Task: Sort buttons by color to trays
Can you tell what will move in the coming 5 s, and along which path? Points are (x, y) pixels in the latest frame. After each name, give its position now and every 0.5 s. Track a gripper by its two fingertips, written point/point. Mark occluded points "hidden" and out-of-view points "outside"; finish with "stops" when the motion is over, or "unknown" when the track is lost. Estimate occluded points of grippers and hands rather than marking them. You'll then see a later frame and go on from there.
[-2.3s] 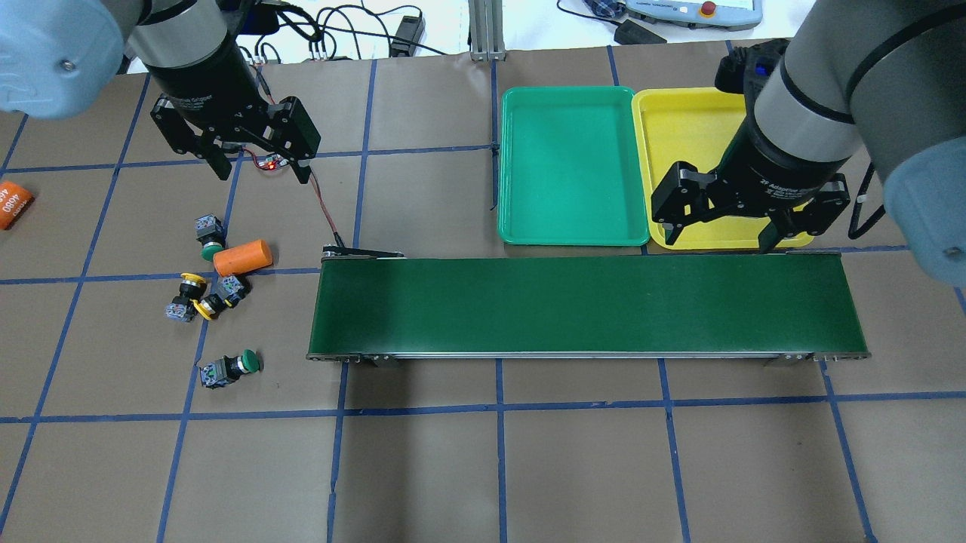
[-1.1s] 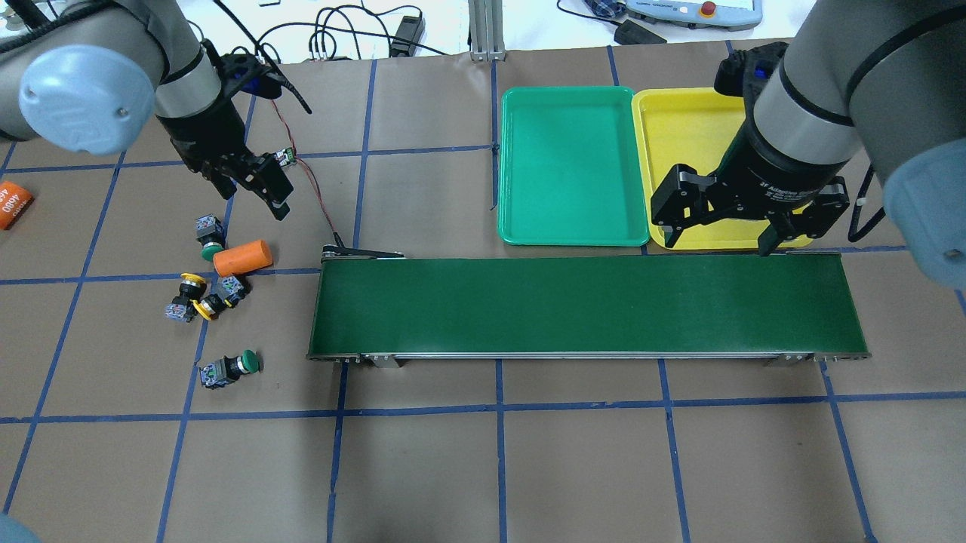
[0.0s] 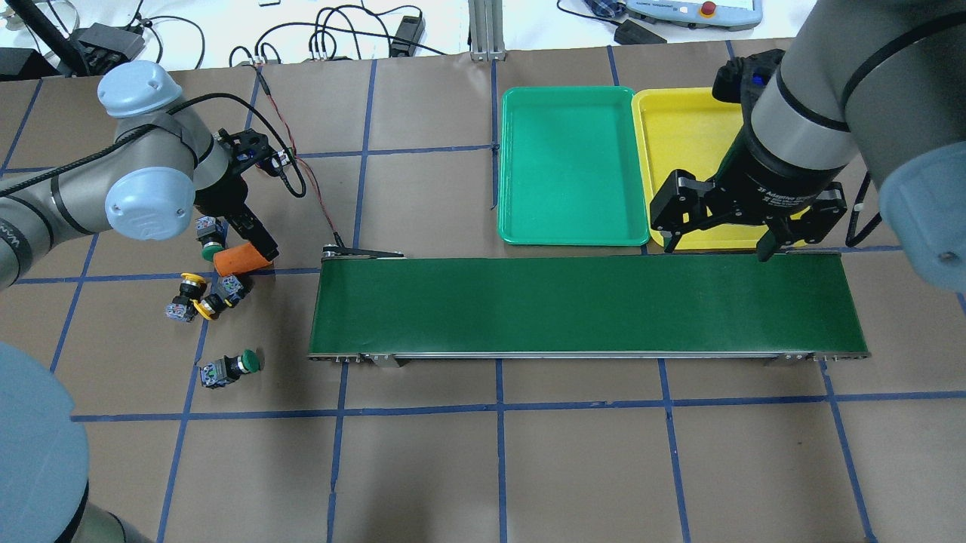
plain orange cylinder: (243, 258) (247, 258) (252, 234) (333, 237) (354, 273) (372, 297) (386, 299) (399, 299) (411, 299) (424, 299) (433, 299)
robot's left gripper: (245, 237)/(269, 268) (240, 257)/(255, 275) (250, 230)/(263, 248) (337, 232)/(345, 258) (363, 270)/(367, 298) (363, 284)/(372, 314) (337, 243)/(353, 294) (163, 235)/(192, 272) (8, 237)/(56, 257) outside/(1, 226) outside

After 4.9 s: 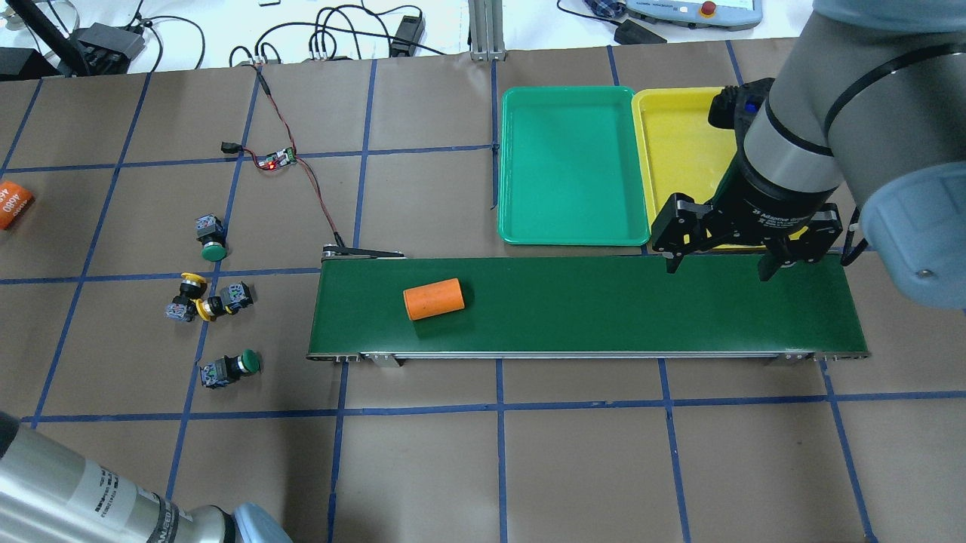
plain orange cylinder: (433, 299) (445, 299) (461, 299) (472, 299) (482, 299) (496, 299) (512, 299) (526, 299) (540, 299) (554, 299) (567, 299)
orange cylinder marked 4680: (6, 205) (6, 205) (6, 205) (9, 206) (11, 207) (15, 187) (52, 157) (160, 189) (284, 216) (347, 257) (383, 295)
robot's left gripper: outside outside outside/(8, 212) outside/(27, 213) outside/(22, 218) outside/(0, 194) (43, 147)/(64, 155) (143, 206)/(168, 212) (271, 216)/(292, 234) (336, 251)/(348, 276) (378, 286)/(380, 315)

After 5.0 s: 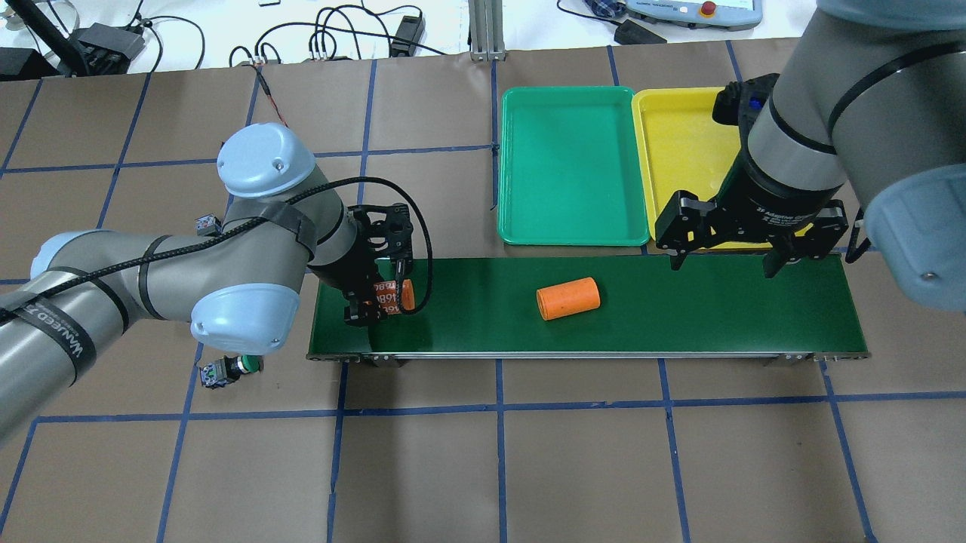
plain orange cylinder: (568, 299) (578, 299) (595, 299) (609, 297) (621, 297) (633, 297) (651, 297) (665, 297) (678, 297) (691, 296) (705, 295)
orange cylinder marked 4680: (385, 297) (389, 302) (399, 296) (413, 294) (425, 295) (437, 296) (454, 296) (468, 296) (479, 296) (492, 296) (507, 296)
green push button: (229, 368) (229, 368) (229, 368) (229, 368) (229, 368) (229, 368) (229, 368) (229, 367) (220, 361) (251, 346) (301, 326)
robot's left gripper: (379, 287)/(381, 316) (384, 288)/(386, 318) (378, 258)/(381, 314) (315, 247)/(325, 299) (232, 281)/(239, 330) (219, 319)/(223, 368) (227, 344)/(233, 391) (228, 353)/(234, 400) (219, 358)/(223, 379) (226, 313)/(240, 328) (300, 290)/(322, 292)
robot's right gripper: (678, 262)/(762, 269) (679, 249)/(764, 258) (689, 253)/(780, 264) (697, 271)/(792, 282) (689, 290)/(783, 302) (679, 294)/(769, 303) (670, 277)/(757, 286) (677, 270)/(764, 276) (682, 248)/(773, 254) (682, 253)/(771, 260) (680, 256)/(769, 263)

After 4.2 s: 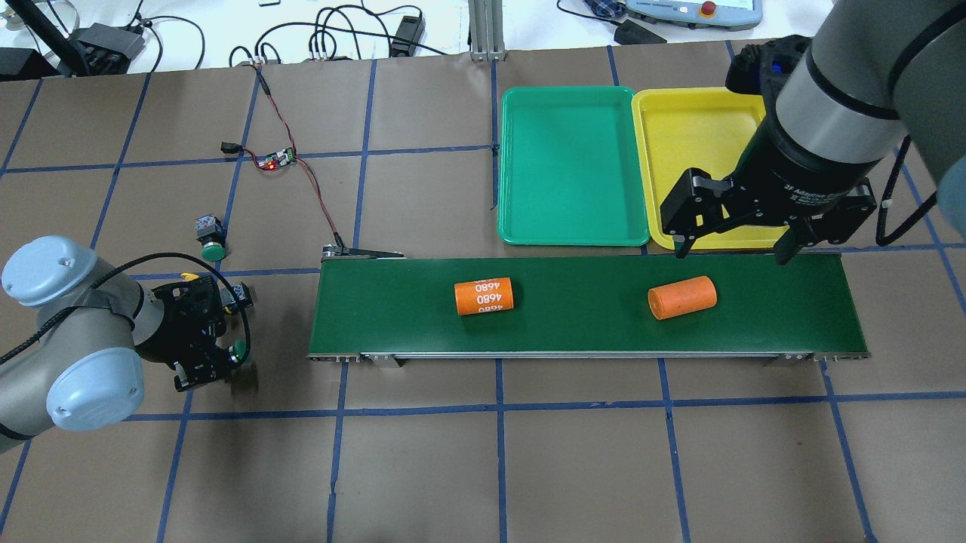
plain orange cylinder: (682, 297) (696, 296) (710, 295) (723, 294) (737, 294) (752, 294) (763, 294) (777, 294) (790, 293) (803, 293) (815, 293)
orange cylinder marked 4680: (483, 296) (497, 296) (511, 296) (525, 296) (539, 296) (552, 296) (564, 296) (578, 296) (590, 296) (603, 296) (614, 296)
green push button: (217, 359) (268, 339) (318, 319) (364, 302) (380, 303) (394, 303) (407, 303) (419, 303) (432, 302) (444, 302) (455, 302)
robot's left gripper: (217, 346)/(223, 366) (246, 297)/(263, 309) (323, 294)/(347, 293) (358, 312)/(381, 306) (341, 299)/(393, 284) (283, 266)/(338, 253) (247, 265)/(293, 276) (225, 282)/(251, 317) (216, 282)/(232, 322) (225, 283)/(240, 323) (243, 275)/(253, 293)
robot's right gripper: (682, 249)/(772, 256) (681, 256)/(771, 262) (679, 256)/(768, 263) (680, 256)/(769, 263) (677, 260)/(765, 268) (676, 259)/(764, 266) (676, 260)/(764, 267) (678, 259)/(765, 267) (670, 262)/(755, 270) (670, 259)/(755, 267) (671, 255)/(756, 262)

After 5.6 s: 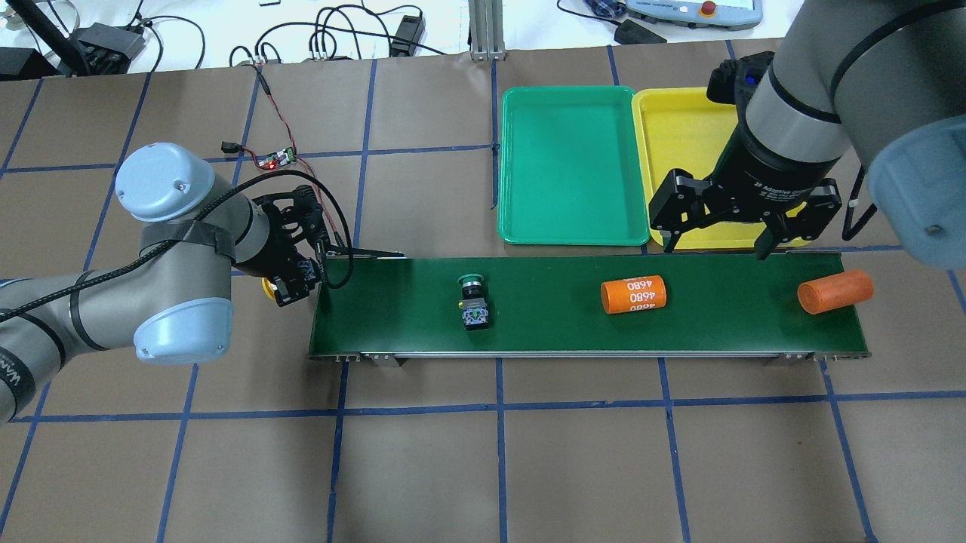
plain orange cylinder: (835, 291) (859, 286) (883, 282) (897, 279) stops
orange cylinder marked 4680: (634, 294) (647, 294) (660, 294) (673, 294) (687, 294) (701, 294) (715, 294) (728, 294) (742, 294) (756, 293) (769, 293)
green push button: (474, 302) (487, 302) (500, 302) (513, 302) (526, 302) (540, 302) (553, 302) (566, 302) (579, 302) (593, 302) (606, 296)
yellow push button: (291, 279) (328, 287) (364, 295) (390, 300) (403, 300) (417, 300) (429, 300) (442, 299) (454, 299) (467, 299) (480, 299)
green push button: hidden hidden hidden hidden (211, 238) (211, 238) (212, 235) (213, 230) (230, 231) (295, 255) (337, 292)
robot's left gripper: (302, 266)/(309, 288) (363, 279)/(366, 303) (372, 260)/(377, 304) (284, 202)/(305, 250) (222, 214)/(267, 226) (177, 222)/(229, 215) (183, 229)/(228, 220) (205, 242)/(226, 235) (223, 220)/(245, 215) (290, 250)/(313, 250) (336, 285)/(360, 284)
robot's right gripper: (670, 246)/(754, 253) (669, 246)/(752, 252) (670, 245)/(753, 252) (667, 246)/(749, 253) (656, 248)/(734, 255) (635, 250)/(708, 260) (598, 263)/(665, 271) (575, 278)/(639, 284) (566, 292)/(628, 300) (566, 299)/(626, 306) (570, 304)/(625, 309)

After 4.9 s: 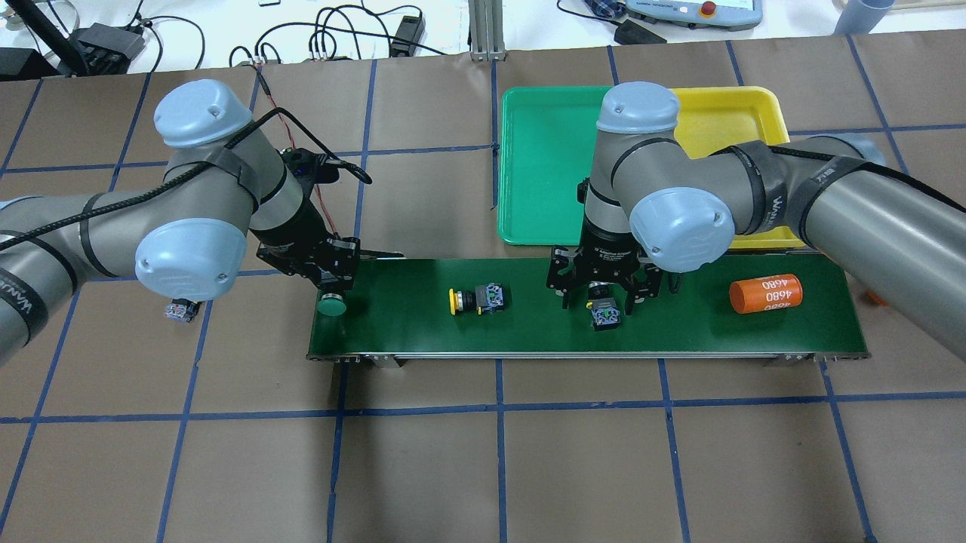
orange cylinder marked 4680: (765, 293) (780, 293) (794, 293) (808, 292) (823, 291) (836, 291) (850, 291) (892, 307) (926, 334) (939, 364) (945, 379)
green push button: (602, 303) (617, 272) (632, 242) (631, 197) (619, 193) (615, 196) stops
yellow push button: (477, 299) (490, 299) (503, 299) (516, 299) (530, 299) (543, 299) (555, 299) (570, 299) (586, 299) (600, 299) (610, 299)
green push button: (331, 291) (357, 295) (383, 299) (400, 300) (413, 300) (426, 300) (437, 300) (452, 300) (467, 300) (481, 300) (492, 300)
yellow push button: (186, 297) (186, 297) (186, 297) (186, 297) (186, 297) (186, 297) (187, 296) (221, 267) (282, 261) (353, 286) (414, 303)
robot's left gripper: (325, 283)/(349, 284) (349, 288)/(385, 286) (280, 236)/(338, 234) (189, 227)/(239, 231) (177, 252)/(223, 260) (173, 279)/(218, 287) (184, 282)/(212, 289) (209, 256)/(225, 262) (311, 235)/(323, 250) (388, 273)/(391, 293) (397, 285)/(398, 318)
robot's right gripper: (569, 303)/(626, 309) (591, 300)/(619, 303) (617, 262)/(645, 264) (620, 199)/(647, 201) (606, 194)/(631, 195) (605, 196)/(637, 196) (607, 181)/(662, 188) (614, 214)/(668, 240) (612, 259)/(661, 296) (607, 271)/(653, 311) (607, 283)/(650, 321)

